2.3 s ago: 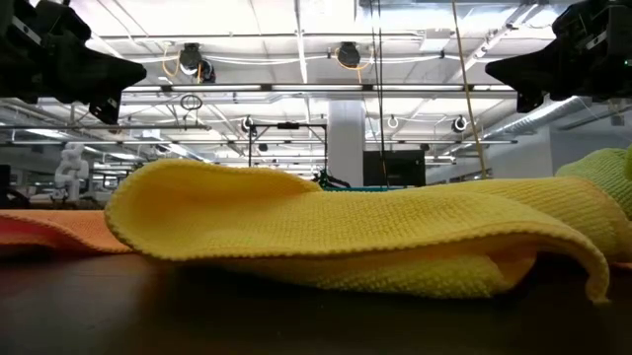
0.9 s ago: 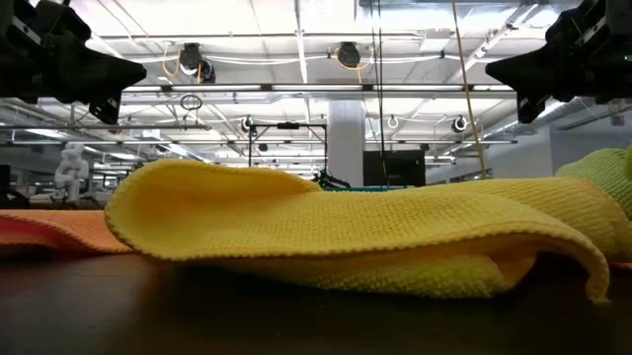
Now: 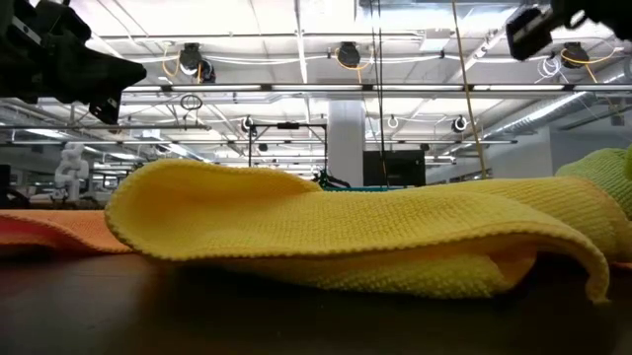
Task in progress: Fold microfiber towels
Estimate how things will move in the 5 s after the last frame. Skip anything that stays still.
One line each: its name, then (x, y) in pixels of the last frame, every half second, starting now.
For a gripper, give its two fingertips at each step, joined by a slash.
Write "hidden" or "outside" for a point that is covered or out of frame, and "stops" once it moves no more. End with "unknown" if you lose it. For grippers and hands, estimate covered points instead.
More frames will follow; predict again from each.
green microfiber towel: (602, 182) (602, 182) (602, 182) (602, 182) (602, 182) (602, 182) (602, 182) (602, 182) (603, 184) (607, 191) (609, 193)
right gripper: outside outside (415, 0)/(421, 0) (427, 122)/(433, 129) (466, 161)/(476, 170) (444, 193)/(454, 199) (438, 172)/(445, 177) (468, 22)/(478, 54) (461, 191)/(500, 183) (509, 214)/(516, 218) (506, 214)/(518, 218)

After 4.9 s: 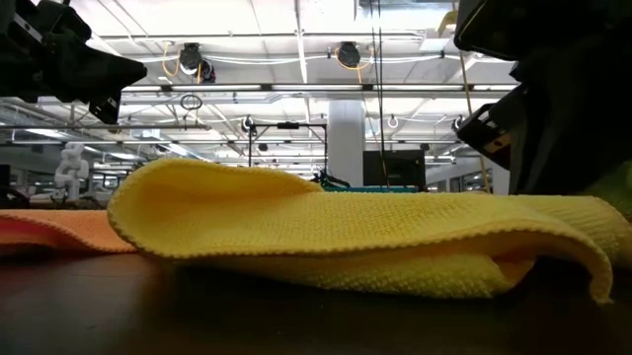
yellow microfiber towel: (371, 232) (377, 232) (379, 232) (377, 231) (375, 218) (374, 187) (374, 157) (357, 144) (318, 158) stops
orange microfiber towel: hidden hidden (533, 229) (533, 229) (531, 221) (526, 200) (521, 180) (506, 166) (474, 163) stops
green microfiber towel: (608, 192) (611, 198) (610, 199) (603, 193) (598, 178) (597, 148) (595, 119) (593, 110) (589, 130) (589, 136) (589, 138)
left gripper: (146, 74)/(144, 70) (146, 74)/(144, 70) (146, 73)/(144, 69) (146, 71)/(144, 67) (141, 61)/(139, 57) (130, 37)/(127, 35) (118, 14)/(114, 13) (147, 9)/(143, 10) (239, 32)/(235, 36) (180, 81)/(176, 84) (162, 150)/(157, 157)
right gripper: (510, 211)/(517, 215) (494, 226)/(518, 232) (478, 229)/(513, 235) (465, 214)/(500, 220) (451, 179)/(483, 184) (439, 113)/(461, 117) (427, 47)/(440, 50) (414, 8)/(420, 10) (399, 8)/(405, 10) stops

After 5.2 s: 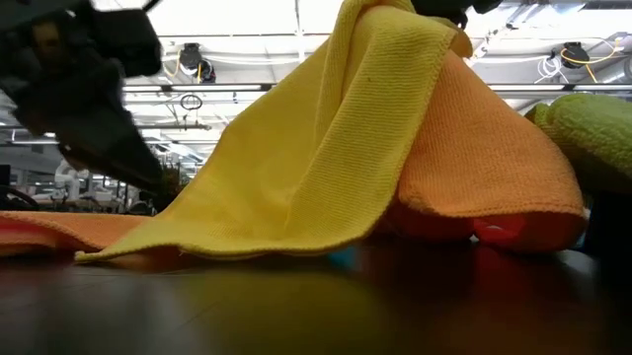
yellow microfiber towel: (316, 158) (286, 138) (288, 138) (288, 143) (291, 97) (99, 84) (107, 100) (105, 111) (108, 90) (123, 123) (133, 153)
orange microfiber towel: (469, 162) (439, 140) (441, 140) (446, 145) (454, 187) (420, 217) (424, 224) (523, 223) (556, 218) stops
green microfiber towel: (589, 138) (585, 150) (585, 151) (589, 158) (594, 181) (575, 184) (575, 184) (605, 196) (615, 200) stops
left gripper: (166, 183)/(161, 192) (185, 182)/(183, 206) (196, 181)/(188, 199) (213, 214)/(203, 213) (190, 5)/(186, 7) outside outside outside outside outside (122, 5)/(118, 3)
right gripper: (399, 8)/(405, 10) outside outside outside (387, 43)/(393, 47) (396, 76)/(401, 81) (351, 169)/(356, 172) (501, 217)/(513, 221) (506, 132)/(512, 136) (409, 87)/(411, 102) (317, 108)/(319, 131)

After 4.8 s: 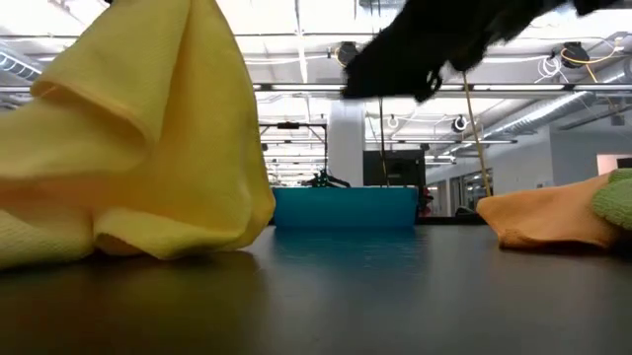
yellow microfiber towel: (133, 153) (133, 153) (133, 153) (135, 153) (182, 160) (240, 170) (288, 173) (294, 153) (301, 133) (425, 154) (437, 164)
left gripper: (122, 5)/(118, 3) (122, 5)/(118, 3) (122, 4)/(118, 2) (122, 2)/(118, 0) (118, 45)/(117, 41) (112, 98)/(116, 91) (108, 132)/(116, 124) (116, 89)/(123, 82) (124, 45)/(129, 40) (161, 22)/(166, 19) (223, 140)/(229, 134)
right gripper: (344, 71)/(343, 95) (278, 163)/(282, 184) (261, 181)/(271, 200) (271, 194)/(276, 203) (301, 138)/(305, 145) (336, 66)/(340, 72) (363, 8)/(367, 14) outside outside outside outside

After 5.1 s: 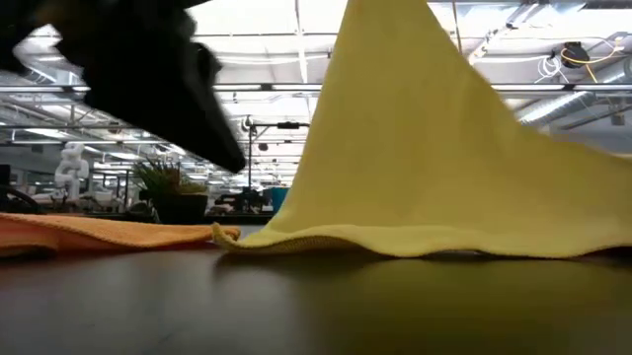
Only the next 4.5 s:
yellow microfiber towel: (434, 166) (427, 172) (420, 177) (420, 189) (415, 219) (400, 209) (386, 199) stops
left gripper: (237, 171)/(243, 164) (227, 216)/(249, 192) (216, 261)/(256, 221) (221, 260)/(231, 245) (192, 253)/(203, 241) (180, 203)/(190, 188) (168, 152)/(177, 135) (167, 133)/(175, 114) (174, 136)/(182, 116) (176, 136)/(184, 116)
right gripper: outside outside outside outside (445, 102)/(451, 106) (475, 102)/(509, 108) (504, 102)/(566, 110) (497, 109)/(563, 119) (486, 130)/(558, 136) (470, 130)/(540, 137)

